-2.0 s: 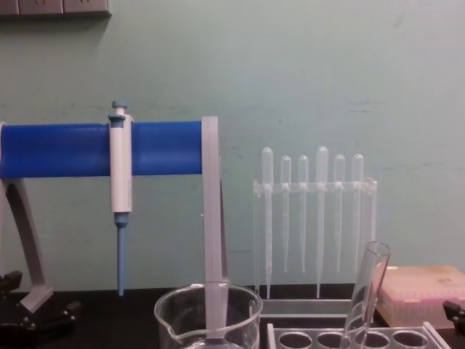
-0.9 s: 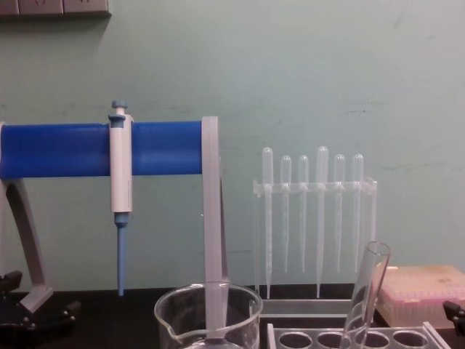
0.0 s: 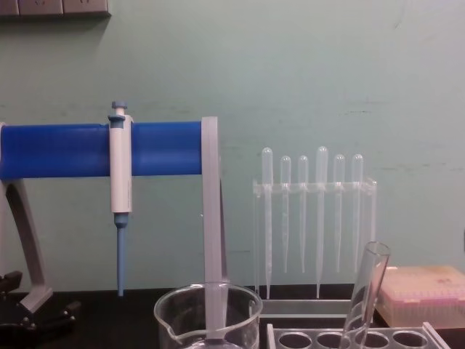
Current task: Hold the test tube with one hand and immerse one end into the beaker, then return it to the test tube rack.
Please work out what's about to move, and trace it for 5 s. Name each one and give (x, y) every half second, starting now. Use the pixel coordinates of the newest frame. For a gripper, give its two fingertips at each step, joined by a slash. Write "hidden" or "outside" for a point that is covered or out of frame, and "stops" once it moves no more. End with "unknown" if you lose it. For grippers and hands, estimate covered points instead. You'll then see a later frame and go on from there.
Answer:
glass test tube with liquid: (359, 322) (359, 322) (359, 322) (359, 322) (359, 322) (359, 322) (364, 318) (363, 311) (358, 256) (355, 219) (355, 209)
robot's right gripper: outside (452, 339)/(445, 287) (397, 325)/(398, 275) (356, 303)/(365, 260) (339, 305)/(351, 264) (340, 297)/(349, 266) (346, 286)/(349, 274) (347, 275)/(350, 265) (345, 209)/(346, 201) (337, 157)/(337, 151) (337, 156)/(337, 150)

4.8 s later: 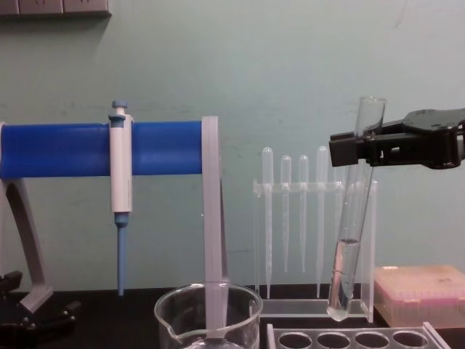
glass test tube with liquid: (355, 209) (355, 209) (355, 209) (355, 209) (355, 209) (355, 209) (337, 198) (319, 188) (296, 192) (265, 218) (234, 244)
robot's right gripper: (337, 157)/(338, 151) (337, 156)/(337, 150) (337, 156)/(337, 150) (337, 156)/(337, 150) (337, 156)/(337, 150) (337, 156)/(337, 150) (337, 156)/(337, 150) (330, 147)/(330, 142) (253, 114)/(255, 110) (202, 122)/(205, 118) (198, 182)/(201, 176)

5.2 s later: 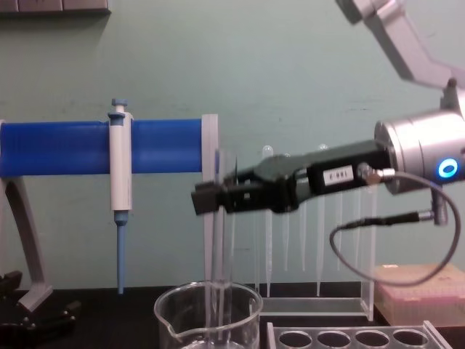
glass test tube with liquid: (222, 254) (218, 282) (216, 300) (216, 312) stops
robot's right gripper: (200, 207)/(202, 201) (192, 250)/(195, 241) (193, 267)/(196, 257) (192, 283)/(196, 272) stops

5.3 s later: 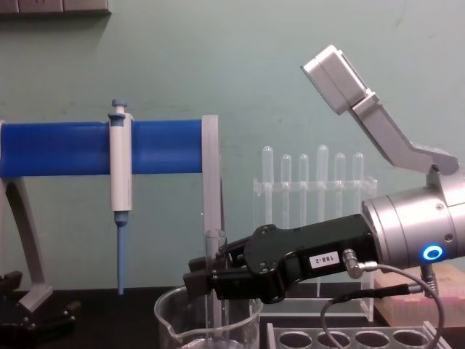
glass test tube with liquid: (216, 314) (216, 314) (216, 314) (216, 314) (216, 314) (216, 314) (216, 314) (216, 312) (217, 300) (217, 276) (221, 189)
robot's right gripper: (192, 285)/(196, 274) (192, 285)/(196, 274) (192, 285)/(196, 274) (192, 285)/(196, 274) (192, 285)/(196, 274) (192, 285)/(196, 274) (192, 285)/(196, 274) (192, 285)/(196, 274) (192, 285)/(196, 274) (192, 234)/(196, 225) (193, 132)/(197, 125)

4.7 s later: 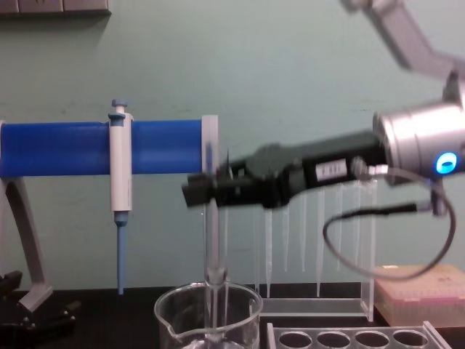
glass test tube with liquid: (216, 246) (224, 151) (278, 138) (342, 183) (361, 228) (363, 249) (365, 271) (364, 291) (361, 310) (359, 318) (360, 320)
robot's right gripper: (192, 193)/(195, 185) (200, 100)/(204, 94) (255, 85)/(258, 80) (323, 131)/(324, 124) (340, 183)/(341, 174) (340, 211)/(341, 201) (344, 229)/(345, 218) (349, 253)/(351, 241) (343, 282)/(346, 270) (341, 294)/(343, 281) (337, 300)/(342, 277)

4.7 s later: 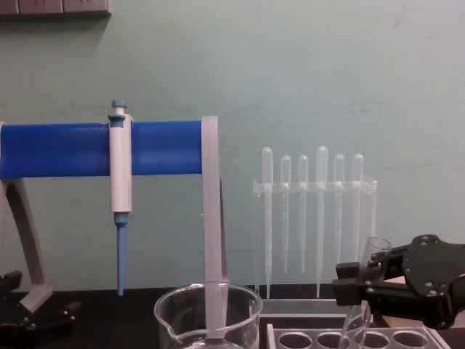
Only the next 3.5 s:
robot's right gripper: (341, 294)/(343, 281) (334, 291)/(343, 257) (355, 184)/(381, 145) (400, 181)/(449, 159) (411, 232)/outside (408, 247)/(464, 229) stops

